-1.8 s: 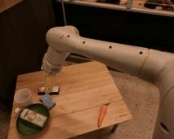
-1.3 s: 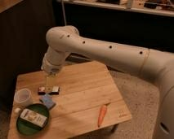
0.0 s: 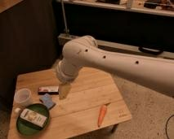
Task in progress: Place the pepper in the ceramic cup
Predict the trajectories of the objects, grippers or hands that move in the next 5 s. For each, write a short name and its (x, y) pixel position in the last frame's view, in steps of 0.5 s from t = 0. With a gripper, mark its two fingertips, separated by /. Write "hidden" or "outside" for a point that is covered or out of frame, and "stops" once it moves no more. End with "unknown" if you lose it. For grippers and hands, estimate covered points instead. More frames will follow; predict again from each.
robot's right gripper: (59, 97)/(52, 74) (59, 98)/(48, 75) (71, 91)/(54, 74) (72, 90)/(55, 74) (72, 90)/(55, 73) (83, 89)/(64, 75) (103, 97)/(84, 85) (110, 106)/(91, 94) (111, 106)/(92, 94) (114, 105)/(95, 95) (117, 109)/(97, 99)

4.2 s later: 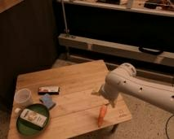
robot's right gripper: (111, 105)/(91, 94) (116, 106)/(97, 96) (115, 110)/(96, 101) (111, 113)/(93, 105) (108, 113)/(89, 105) (107, 113)/(89, 105) (106, 113)/(89, 106) (108, 113)/(90, 105) (108, 113)/(91, 105) (105, 114)/(93, 108) (105, 115)/(93, 109)

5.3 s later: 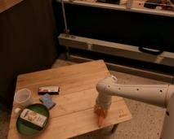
orange carrot: (101, 115) (101, 114) (102, 112) (94, 103) (86, 93) (75, 85) (58, 80) (49, 80) (47, 80) (44, 77) (28, 71)
robot's right gripper: (105, 114)/(93, 109) (104, 111)/(96, 108) (103, 110)/(99, 108) (100, 102)/(97, 100) (89, 90)/(85, 88) (73, 80)/(69, 79) (56, 76)/(52, 75) (46, 77)/(42, 76) (46, 77)/(42, 76) (43, 73)/(38, 73) (24, 67)/(19, 67)

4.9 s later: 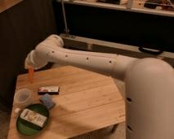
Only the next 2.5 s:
orange carrot: (31, 70) (17, 75) (16, 79) (17, 83) (20, 88) (21, 90)
robot's right gripper: (28, 68)/(23, 68) (12, 72)/(7, 72) (13, 75)/(8, 76) (14, 79)/(9, 80) (16, 83)/(12, 85) (18, 86)/(14, 87)

